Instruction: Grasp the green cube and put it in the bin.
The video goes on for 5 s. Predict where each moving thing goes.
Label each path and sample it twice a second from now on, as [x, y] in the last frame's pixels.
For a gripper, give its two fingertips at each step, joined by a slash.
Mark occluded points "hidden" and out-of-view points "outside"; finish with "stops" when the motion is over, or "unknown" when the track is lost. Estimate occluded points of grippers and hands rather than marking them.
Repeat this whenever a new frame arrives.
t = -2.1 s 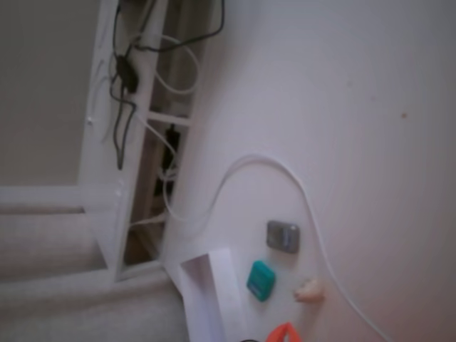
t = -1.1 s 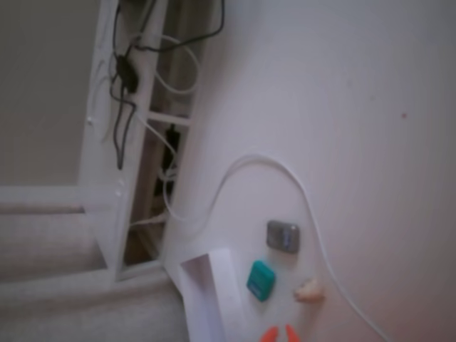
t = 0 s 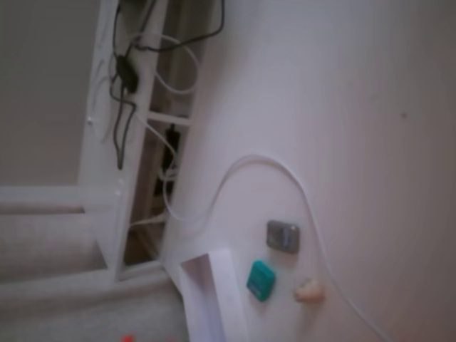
green rounded box: [261, 281] [261, 281] [261, 281] [261, 281] [260, 280] [260, 279] [247, 276] [196, 287] [189, 314] [205, 298] [210, 287]
orange robot gripper: [131, 336]/[172, 341] [199, 283]/[235, 305] [235, 271]/[267, 297] [250, 263]/[281, 290] [251, 266]/[278, 288] [252, 268]/[272, 282] [239, 267]/[260, 278] [189, 281]/[209, 282] [184, 310]/[201, 306] [188, 305]/[207, 300] [164, 317]/[195, 305]

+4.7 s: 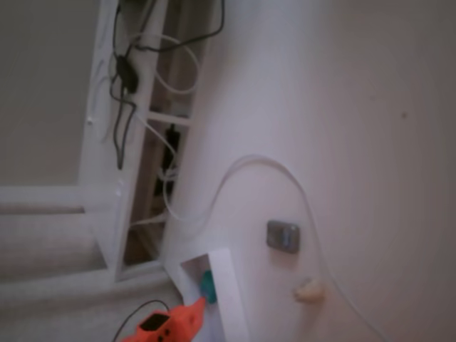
orange robot gripper: [183, 306]/[204, 299] [151, 324]/[188, 309] [200, 322]/[240, 315] [247, 320]/[283, 319] [282, 317]/[292, 316] [286, 318]/[293, 317] stops

